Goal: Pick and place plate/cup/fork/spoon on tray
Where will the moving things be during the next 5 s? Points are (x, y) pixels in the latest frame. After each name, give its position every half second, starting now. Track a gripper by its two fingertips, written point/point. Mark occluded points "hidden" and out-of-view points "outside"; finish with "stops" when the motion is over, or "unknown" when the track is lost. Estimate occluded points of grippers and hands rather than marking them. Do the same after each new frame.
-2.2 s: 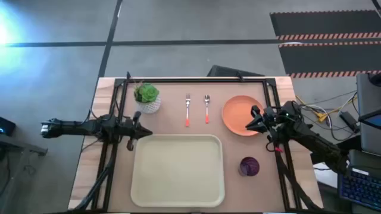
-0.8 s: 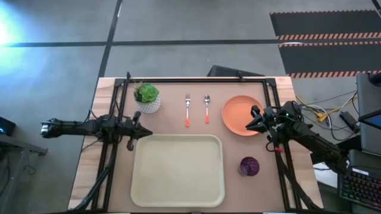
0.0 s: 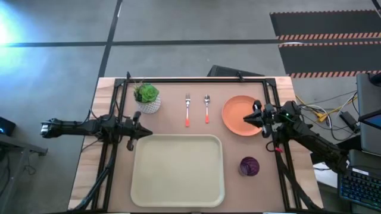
robot's left gripper: (153, 134)/(153, 134) (153, 131)/(153, 131) (153, 126)/(153, 126) (151, 120)/(151, 120) (145, 109)/(145, 109) (145, 103)/(145, 108) (141, 101)/(141, 106) (141, 101)/(141, 106) (142, 101)/(141, 107) (143, 102)/(143, 107) (145, 102)/(145, 107)
robot's right gripper: (243, 119)/(243, 118) (242, 114)/(242, 114) (243, 107)/(243, 107) (242, 108)/(242, 108) (250, 97)/(249, 97) (253, 87)/(254, 85) (258, 89)/(261, 86) (249, 98)/(252, 95) (248, 118)/(251, 115) (250, 137)/(253, 134) (252, 155)/(255, 150)

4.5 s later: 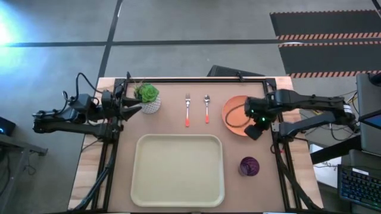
purple cup: (249, 166) (249, 166) (249, 166) (246, 165) (231, 159) (194, 146) (175, 140) (190, 139) (204, 139) (205, 143) (205, 146)
robot's left gripper: (143, 102)/(143, 107) (145, 102)/(145, 107) (145, 103)/(145, 108) (145, 103)/(145, 108) (145, 103)/(145, 108) (144, 103)/(143, 109) (124, 102)/(123, 108) stops
robot's right gripper: (251, 138)/(253, 135) (252, 156)/(255, 151) (250, 163)/(253, 155) (245, 164)/(246, 159) (234, 154)/(234, 154) (197, 134)/(197, 134) (168, 133)/(168, 133) (192, 135)/(192, 135) (205, 131)/(205, 131) (207, 137)/(207, 137) (207, 139)/(207, 139)

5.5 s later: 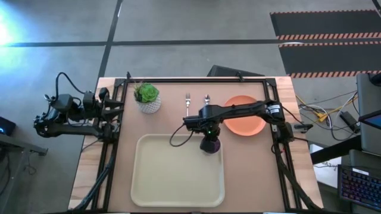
robot's left gripper: (125, 104)/(124, 110) (125, 104)/(124, 110) (125, 104)/(124, 110) (151, 114)/(151, 119) (181, 126)/(181, 131) (199, 134)/(199, 138) (202, 131)/(202, 136) (201, 131)/(202, 135) (196, 132)/(196, 137) (198, 132)/(198, 136) (199, 135)/(200, 140)
robot's right gripper: (212, 140)/(212, 140) (209, 142)/(209, 141) (206, 137)/(207, 135) (205, 112)/(207, 107) (226, 88)/(229, 83) stops

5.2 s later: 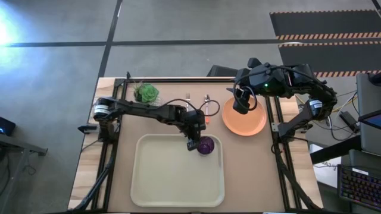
purple cup: (205, 146) (204, 148) (182, 146) (157, 144) (155, 145) stops
robot's left gripper: (200, 137)/(201, 142) (205, 139)/(205, 140) (174, 135)/(174, 135) (156, 135)/(156, 135) (154, 136)/(154, 136) (154, 138)/(155, 140) (161, 127)/(162, 129) (153, 117)/(154, 119) (146, 114)/(147, 117) stops
robot's right gripper: (228, 88)/(230, 82) (228, 88)/(230, 82) (228, 88)/(230, 82) (228, 88)/(230, 82) (227, 88)/(230, 82) (228, 88)/(230, 82) (228, 99)/(231, 93) (226, 122)/(229, 116) (226, 138)/(230, 132) (234, 139)/(237, 133) (235, 135)/(236, 132)

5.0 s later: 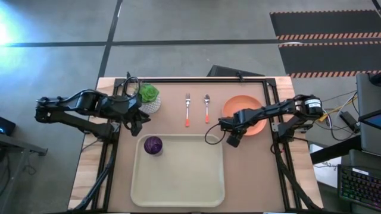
orange plate: (244, 115) (233, 115) (208, 129) (192, 158) (190, 168) (188, 172) (186, 175) (186, 178) stops
robot's left gripper: (147, 115)/(148, 118) (145, 115)/(146, 118) (139, 111)/(140, 113) (133, 107)/(134, 110) (132, 111)/(133, 113) stops
robot's right gripper: (235, 135)/(236, 132) (226, 129)/(226, 129) (208, 141)/(208, 141) (195, 181)/(195, 181) (183, 198)/(183, 197) (177, 195)/(177, 195) (170, 202)/(173, 198) (199, 180)/(200, 179) (207, 168)/(207, 168) (208, 159)/(208, 159) (212, 160)/(212, 160)

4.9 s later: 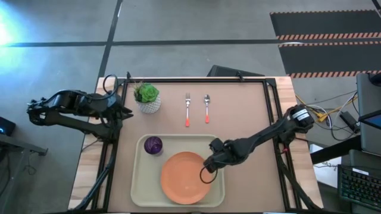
purple cup: (154, 146) (152, 147) (150, 147) (148, 147) (151, 147) (156, 146) (161, 145) (162, 145) (166, 144) (169, 143) (169, 143)
orange plate: (186, 178) (179, 179) (172, 180) (166, 181) (168, 180) (174, 179) (179, 178) (180, 177) (186, 176) stops
beige tray: (178, 171) (176, 171) (173, 172) (171, 172) (174, 172) (180, 170) (185, 169) (186, 169) (191, 167) (194, 166) (194, 166)
robot's right gripper: (213, 158)/(213, 158) (207, 165)/(207, 165) (196, 169)/(196, 169) (189, 167)/(190, 167) (209, 166)/(209, 165) (219, 161)/(219, 161) (223, 156)/(223, 156) (220, 160)/(220, 160) (229, 156)/(229, 156) (217, 150)/(217, 150) (204, 120)/(206, 118)

